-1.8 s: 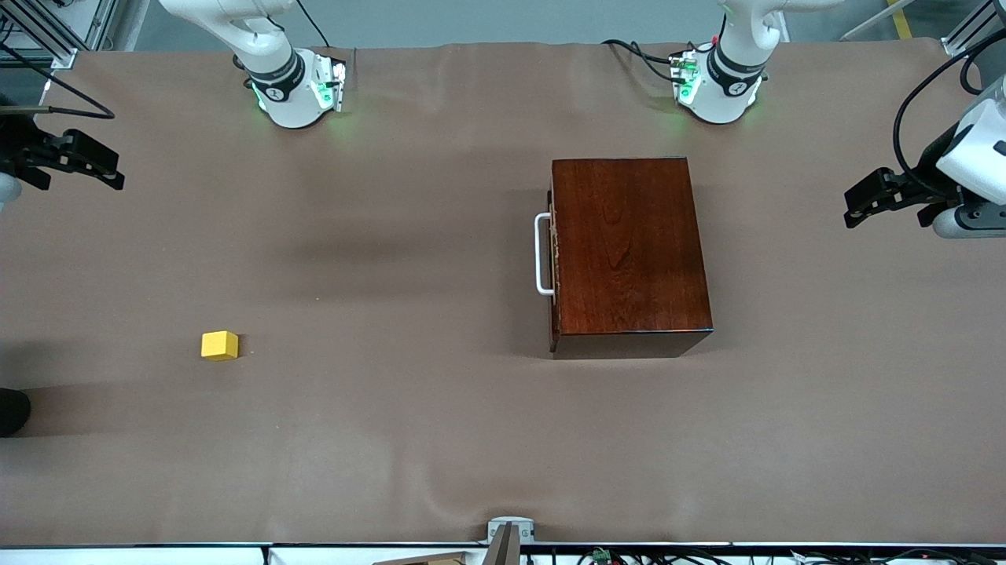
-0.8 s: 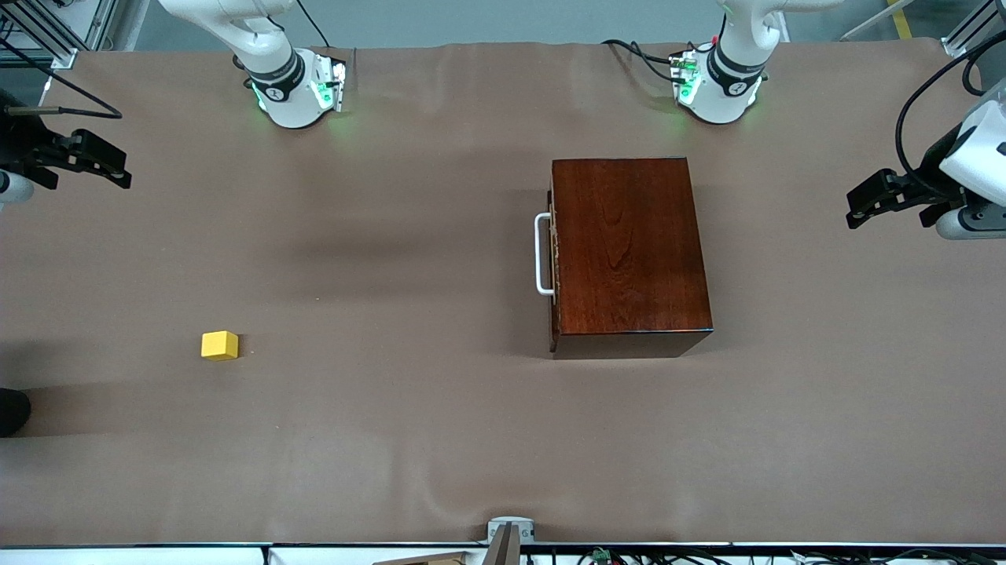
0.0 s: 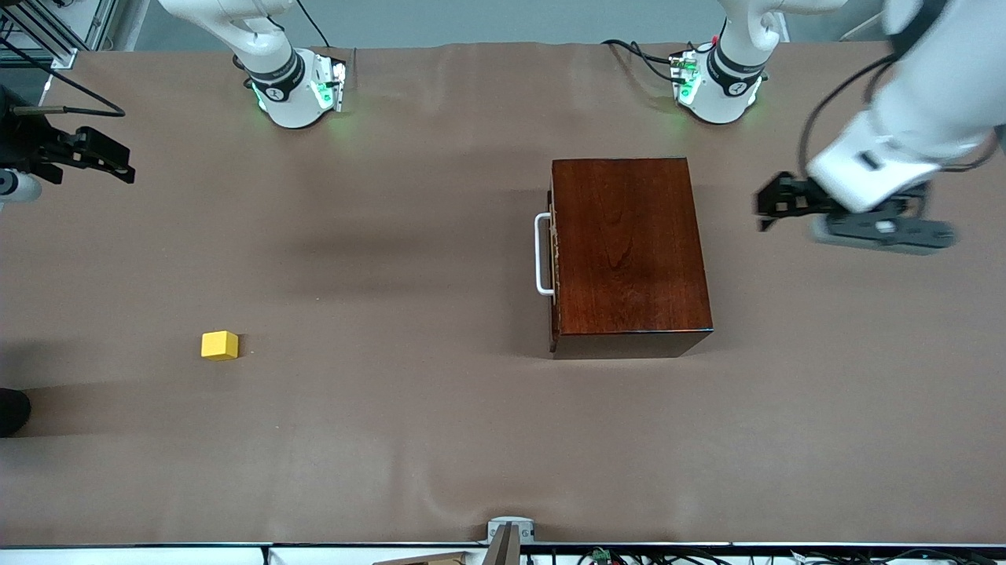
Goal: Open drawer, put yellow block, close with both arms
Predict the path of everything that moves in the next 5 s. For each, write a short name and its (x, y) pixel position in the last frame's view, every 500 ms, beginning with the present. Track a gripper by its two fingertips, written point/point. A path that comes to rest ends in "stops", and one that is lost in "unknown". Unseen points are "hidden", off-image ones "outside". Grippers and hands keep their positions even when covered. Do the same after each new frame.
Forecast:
wooden drawer with white handle: (619, 256) (619, 256) (619, 256) (619, 256) (619, 256) (619, 256) (619, 256) (619, 256) (618, 256) (606, 256) (595, 256)
robot's left gripper: (765, 227)/(832, 235) (603, 205)/(664, 208) (486, 181)/(539, 180) (473, 207)/(520, 205) (484, 220)/(526, 220) (504, 235)/(545, 234) (507, 242)/(547, 240) (497, 248)/(539, 246) (498, 249)/(539, 246) (498, 251)/(539, 249) (477, 254)/(518, 252)
robot's right gripper: (64, 178)/(131, 177) (66, 181)/(132, 181) (75, 209)/(139, 209) (96, 245)/(155, 245) (135, 290)/(187, 291) (149, 307)/(197, 309) (164, 326)/(210, 329) (175, 337)/(219, 339) (192, 343)/(234, 345) (196, 343)/(238, 345) (204, 345)/(233, 345)

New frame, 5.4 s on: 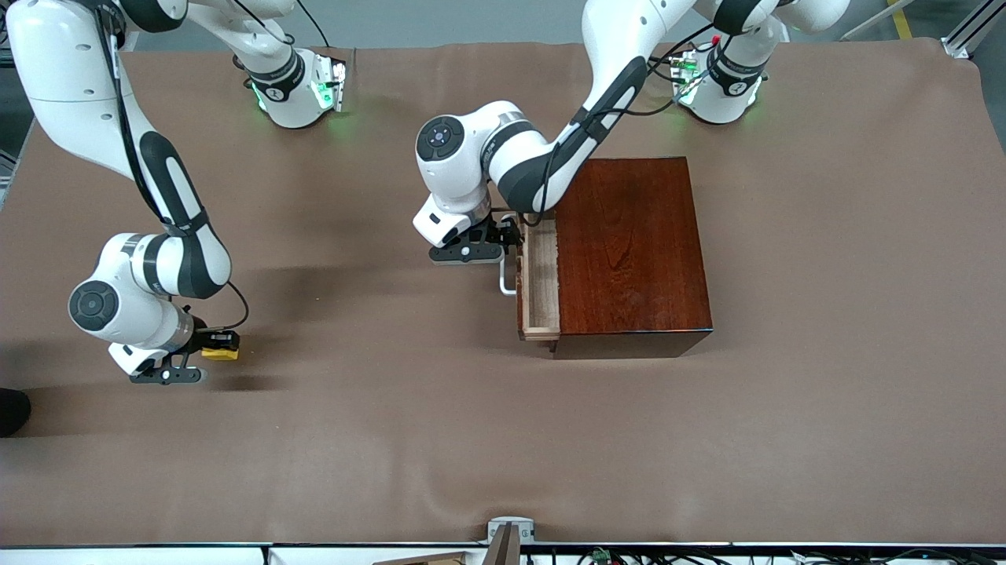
yellow block: (220, 345) (213, 339) (205, 334) (213, 328) (223, 323) (240, 322) (296, 316) (378, 303) (452, 286) (492, 274) (513, 264)
wooden drawer with white handle: (585, 256) (572, 257) (560, 257) (551, 257) (542, 257) stops
robot's left gripper: (462, 252)/(504, 250) (454, 251)/(497, 249) (434, 251)/(478, 251) (430, 253)/(474, 254) (417, 249)/(462, 252) (400, 240)/(445, 245) (431, 244)/(484, 243) (598, 232)/(661, 223) (784, 225)/(856, 224) (872, 224)/(944, 227) (877, 228)/(948, 232)
robot's right gripper: (206, 347)/(231, 346) (195, 352)/(221, 349) (184, 338)/(211, 327) (197, 329)/(221, 309) (208, 333)/(228, 309) (218, 334)/(234, 307) (276, 331)/(285, 303) (377, 308)/(378, 279) (446, 303)/(444, 275) (497, 283)/(495, 257) (515, 272)/(513, 247)

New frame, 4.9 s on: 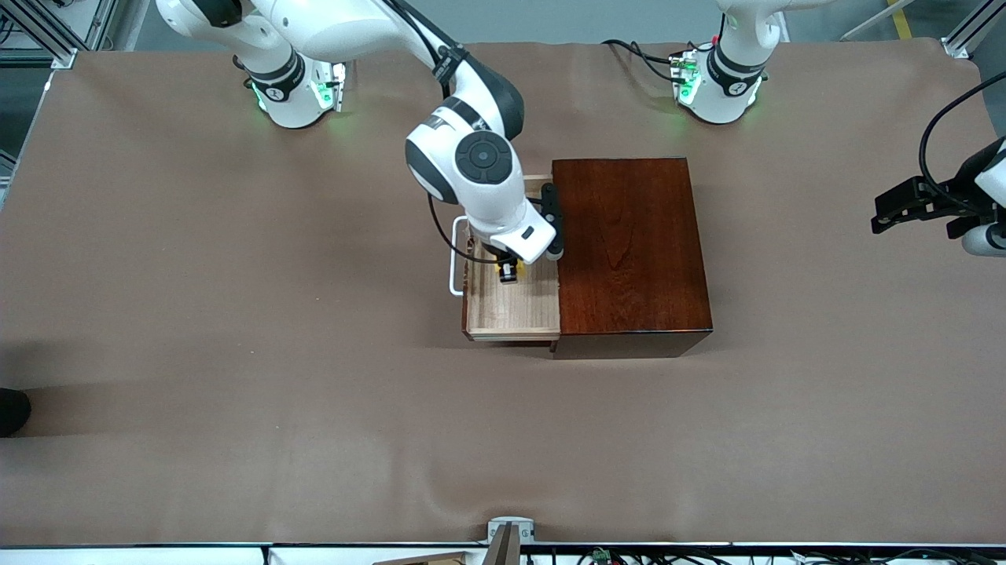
robot's left gripper: (878, 228)/(950, 232) (876, 228)/(947, 232) (874, 228)/(946, 232) (861, 227)/(932, 233) (787, 215)/(856, 231) (680, 198)/(737, 226) (575, 173)/(618, 215) (472, 184)/(493, 232) (448, 221)/(451, 266) (453, 229)/(452, 271) (461, 233)/(458, 274)
robot's right gripper: (511, 274)/(509, 249) (516, 276)/(513, 246) (509, 290)/(507, 246) (381, 304)/(396, 252) (221, 319)/(257, 267) (118, 301)/(167, 254) (83, 245)/(142, 212) (72, 206)/(133, 186) (63, 197)/(126, 183) (67, 191)/(130, 181) (75, 186)/(134, 181)

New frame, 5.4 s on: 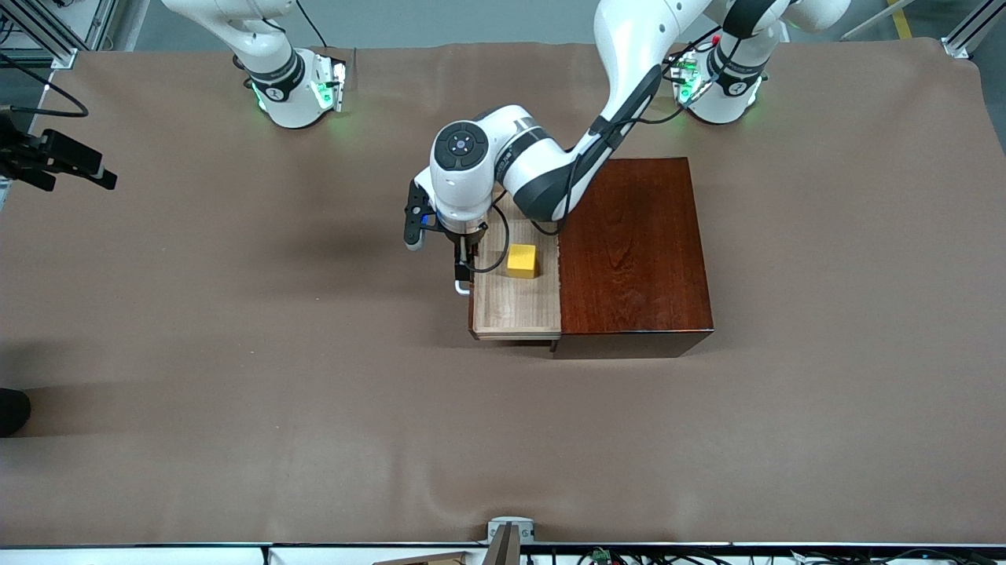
wooden drawer with white handle: (541, 257) (577, 257) (614, 256) stops
robot's left gripper: (467, 232)/(465, 273) (498, 235)/(496, 277) (536, 236)/(536, 278) (549, 238)/(549, 280) (533, 248)/(537, 290) (512, 232)/(551, 260) (617, 260)/(682, 263) (788, 267)/(851, 252) (831, 235)/(897, 226) (862, 234)/(929, 229) (833, 232)/(900, 232)
robot's right gripper: (56, 185)/(113, 183) (47, 183)/(104, 186) (30, 178)/(92, 186) stops

